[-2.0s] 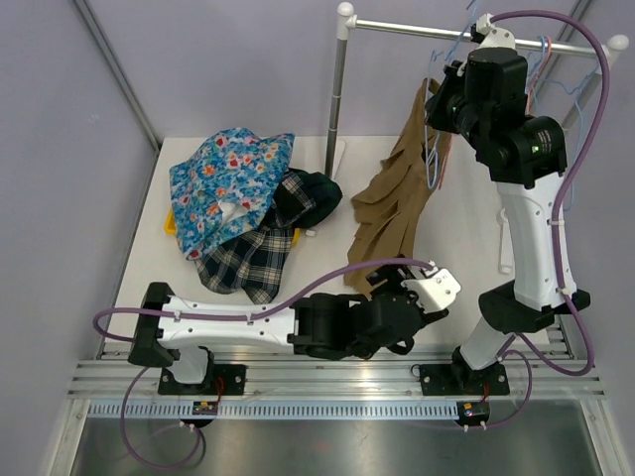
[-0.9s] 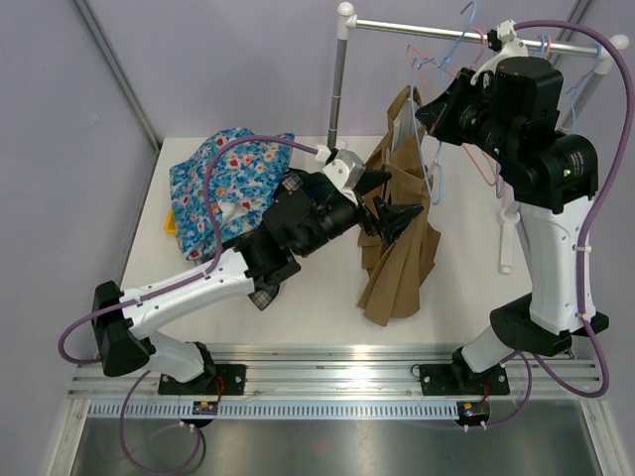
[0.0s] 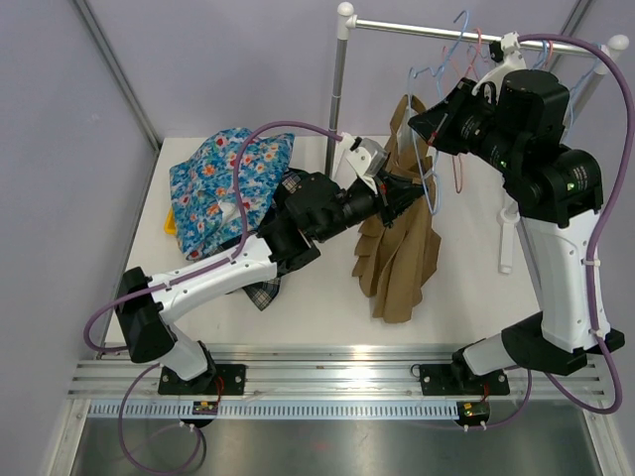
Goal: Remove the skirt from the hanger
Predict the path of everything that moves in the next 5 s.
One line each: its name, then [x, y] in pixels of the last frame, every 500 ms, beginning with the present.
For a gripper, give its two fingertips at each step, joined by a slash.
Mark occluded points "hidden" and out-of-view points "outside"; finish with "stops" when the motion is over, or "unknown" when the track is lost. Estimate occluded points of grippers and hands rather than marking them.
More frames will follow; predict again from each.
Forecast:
brown pleated skirt: [399, 218] [397, 220] [396, 220] [384, 217] [363, 211] [369, 213] [358, 212] [346, 230] [299, 210] [283, 202] [275, 210]
light blue wire hanger: [429, 123] [427, 118] [427, 112] [412, 110] [420, 112] [435, 180] [440, 212] [433, 233] [436, 236] [439, 190] [436, 100]
robot's left gripper: [425, 184]/[425, 185] [420, 200]/[420, 200] [414, 208]/[414, 208] [393, 203]/[393, 203] [376, 218]/[377, 219] [382, 142]/[383, 142] [363, 128]/[364, 128] [327, 152]/[328, 152] [196, 126]/[197, 126] [197, 133]/[198, 133] [176, 182]/[180, 180]
robot's right gripper: [412, 121]/[412, 121] [415, 120]/[415, 120] [418, 114]/[418, 114] [416, 116]/[416, 116] [425, 111]/[425, 111] [428, 193]/[428, 193] [420, 200]/[420, 200] [409, 231]/[409, 231] [416, 244]/[416, 244] [420, 200]/[420, 200] [420, 92]/[420, 92]

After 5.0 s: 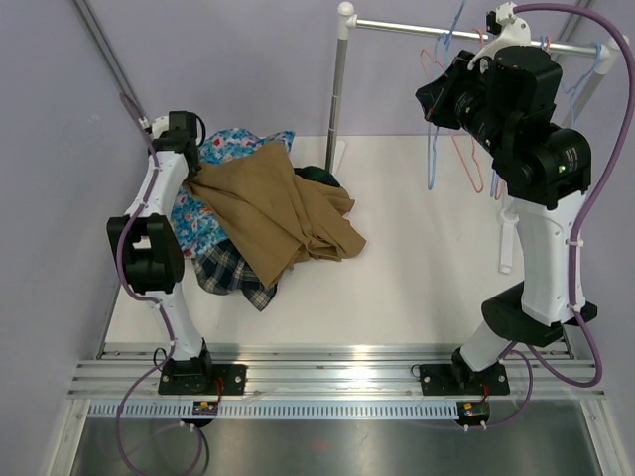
light blue wire hanger: [437, 101] [416, 83] [408, 96] [405, 98] [412, 103] [403, 101] [409, 101] [405, 96] stops
robot's left gripper: [175, 182]/[180, 180] [154, 194]/[184, 172] [190, 182]/[227, 168] [187, 185]/[227, 180] [156, 251]/[195, 247] [164, 265]/[202, 259] [169, 263]/[207, 257] [171, 263]/[209, 256] [172, 263]/[210, 256] [174, 262]/[212, 255] [184, 220]/[225, 218]
robot's right gripper: [420, 92]/[420, 92] [400, 90]/[400, 90] [390, 108]/[390, 108] [392, 130]/[427, 139] [448, 239]/[477, 235] [450, 252]/[481, 252] [440, 253]/[471, 251] [435, 256]/[467, 252] stops

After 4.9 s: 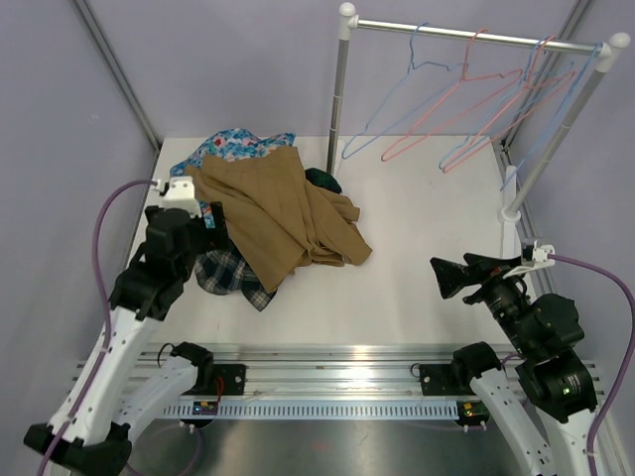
robot's left gripper: [182, 226]/[222, 223] [186, 243]/[219, 237] [186, 236]/[220, 232] [205, 243]/[239, 246] [187, 247]/[222, 244] stops
robot's right gripper: [433, 257]/[464, 253] [420, 267]/[448, 258] [405, 267]/[432, 257] [399, 266]/[427, 255] [398, 259]/[428, 253] [420, 237]/[456, 235] [440, 229]/[472, 234] [439, 222]/[471, 227] stops

